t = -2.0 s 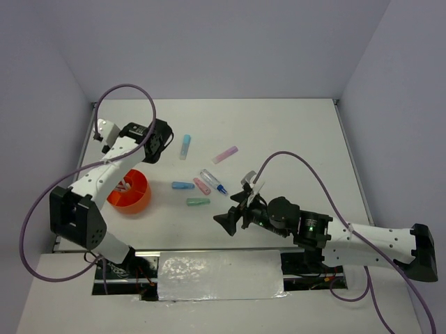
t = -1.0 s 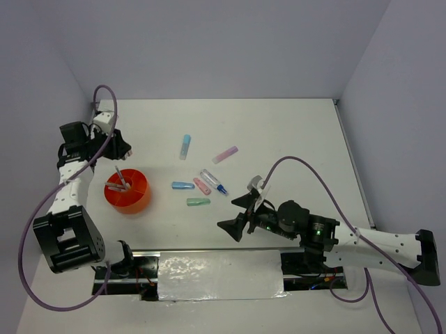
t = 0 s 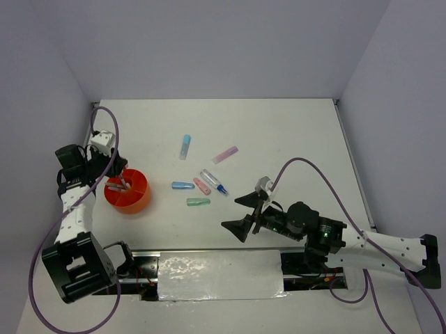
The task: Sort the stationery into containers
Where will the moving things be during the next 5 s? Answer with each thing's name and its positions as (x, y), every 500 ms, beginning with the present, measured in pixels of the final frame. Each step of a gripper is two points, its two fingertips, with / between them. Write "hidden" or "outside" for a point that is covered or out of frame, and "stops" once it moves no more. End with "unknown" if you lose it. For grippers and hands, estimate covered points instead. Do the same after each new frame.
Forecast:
robot's left gripper: (118, 157)/(125, 160) (115, 157)/(123, 160) (116, 157)/(124, 160) (111, 157)/(128, 162) (110, 157)/(131, 163) (79, 117)/(106, 114) (104, 130)/(128, 129) (126, 159)/(149, 156) (132, 166)/(156, 168) (129, 175)/(153, 175) (128, 176)/(152, 177)
robot's right gripper: (221, 222)/(234, 200) (223, 221)/(236, 199) (223, 221)/(236, 199) (223, 221)/(236, 199) (223, 221)/(236, 199) (219, 214)/(236, 196) (209, 197)/(228, 188) (209, 182)/(229, 183) (194, 199)/(213, 189) (193, 202)/(199, 185) (198, 208)/(201, 194)

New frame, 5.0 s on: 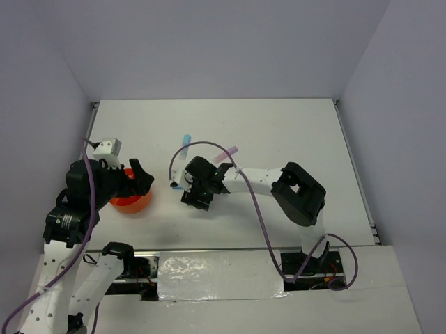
green correction tape: hidden (198, 204) (188, 201) (170, 189) (169, 185) (167, 185) (121, 182) hidden hidden hidden (116, 193)
robot's left gripper: (128, 176)/(152, 177) (128, 177)/(152, 177) (144, 181)/(162, 177) (155, 177)/(166, 171) (159, 177)/(167, 174) (162, 176)/(164, 175) (111, 173)/(116, 171) (91, 174)/(96, 173) (93, 174)/(98, 173) (92, 175)/(102, 172) (80, 178)/(106, 164)
robot's right gripper: (198, 208)/(201, 194) (197, 206)/(199, 200) (182, 195)/(185, 189) (170, 193)/(174, 187) (167, 186)/(171, 180) (164, 199)/(174, 180) (199, 208)/(211, 185) (203, 210)/(214, 186) (209, 210)/(220, 185) (208, 211)/(219, 186) (192, 201)/(205, 182)

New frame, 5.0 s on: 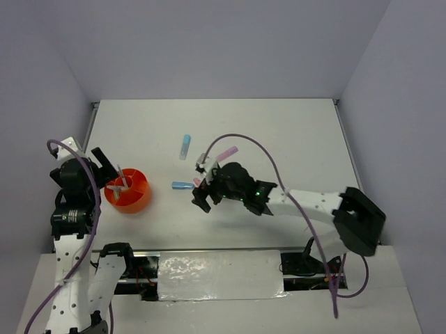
blue correction tape: (183, 185) hidden (183, 186) (185, 194) (163, 190) (165, 186) (160, 181) (121, 175) hidden hidden (114, 191)
robot's left gripper: (81, 178)/(106, 164) (104, 180)/(130, 174) (104, 179)/(131, 177) (107, 178)/(133, 175) (142, 179)/(158, 174) (151, 178)/(159, 176) (157, 179)/(159, 178) (115, 169)/(119, 168) (94, 167)/(99, 165) (99, 177)/(103, 175) (97, 178)/(106, 174)
robot's right gripper: (192, 201)/(205, 182) (183, 197)/(190, 180) (186, 191)/(189, 181) (190, 201)/(192, 195) (164, 194)/(168, 187) (167, 192)/(170, 186) (165, 190)/(168, 184) (186, 198)/(200, 174) (205, 208)/(218, 182) (209, 211)/(221, 183) (209, 211)/(220, 184)

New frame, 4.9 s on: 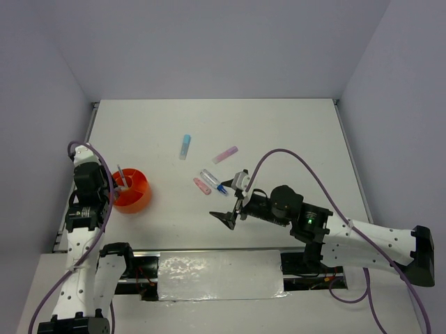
pink correction tape: (202, 186) (202, 186) hidden hidden (201, 192) (176, 185) (171, 184) (162, 184) (125, 180) hidden hidden
clear bottle with blue cap: (214, 182) (214, 182) hidden hidden hidden (227, 170) (227, 170) (227, 170) hidden (227, 170) (227, 170)
robot's left gripper: (97, 178)/(106, 174) (86, 182)/(111, 169) (102, 172)/(127, 163) (107, 173)/(133, 167) (119, 173)/(143, 168) (149, 176)/(162, 170) (154, 176)/(164, 172) (162, 175)/(162, 175) (115, 170)/(115, 170) (84, 167)/(84, 167) (94, 175)/(95, 174)
robot's right gripper: (209, 211)/(221, 184) (211, 197)/(224, 176) (199, 190)/(208, 179) (201, 193)/(208, 185) (202, 197)/(206, 193) (180, 190)/(184, 184) (174, 192)/(178, 186) (168, 192)/(173, 185) (193, 185)/(212, 167) (206, 198)/(222, 177) (209, 199)/(224, 177)

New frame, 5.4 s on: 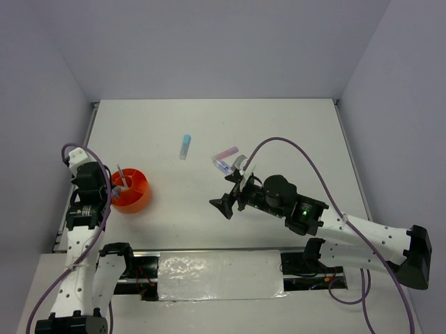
light blue highlighter: (185, 147) (185, 147) hidden hidden hidden hidden (198, 166) (193, 173) (182, 193) (177, 194) (133, 187)
robot's left gripper: (94, 182)/(101, 178) (87, 188)/(105, 177) (80, 175)/(103, 157) (104, 175)/(127, 163) (113, 171)/(137, 163) (112, 171)/(136, 164) (120, 171)/(143, 167) (161, 167)/(173, 173) (173, 170)/(178, 181) (175, 176)/(177, 179) (121, 176)/(126, 174)
robot's right gripper: (210, 200)/(225, 177) (209, 200)/(224, 178) (189, 168)/(212, 162) (180, 149)/(198, 149) (181, 150)/(192, 150) (186, 157)/(194, 156) (194, 167)/(197, 166) (200, 188)/(202, 186) (190, 206)/(190, 202) (183, 212)/(185, 193) (211, 190)/(224, 176)

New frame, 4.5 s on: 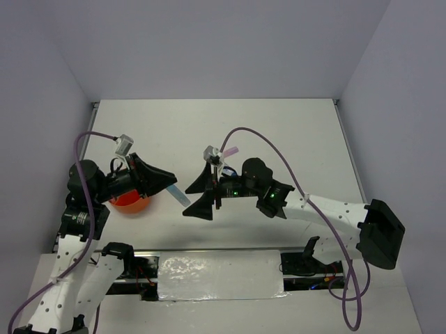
light blue highlighter: (176, 193) (132, 187) (127, 191) (124, 193) (122, 197) (122, 202) stops
clear bottle with blue cap: (227, 170) (227, 170) (227, 170) (227, 170) (227, 170) (227, 170) (227, 170) (227, 170) (227, 171) (226, 175) (221, 181)
robot's left gripper: (174, 175)/(176, 178) (118, 178)/(124, 176) (114, 184)/(119, 180) (109, 186)/(114, 181) (108, 189)/(121, 177) (112, 171)/(131, 163) (116, 180)/(137, 174) stops
robot's right gripper: (183, 211)/(186, 191) (211, 190)/(225, 176) (213, 199)/(226, 184) (214, 202)/(226, 186) (214, 200)/(226, 185) (217, 175)/(237, 170) (222, 137)/(241, 148) (221, 138)/(236, 148) (229, 149)/(239, 155) (239, 150)/(244, 154) (245, 149)/(248, 153)

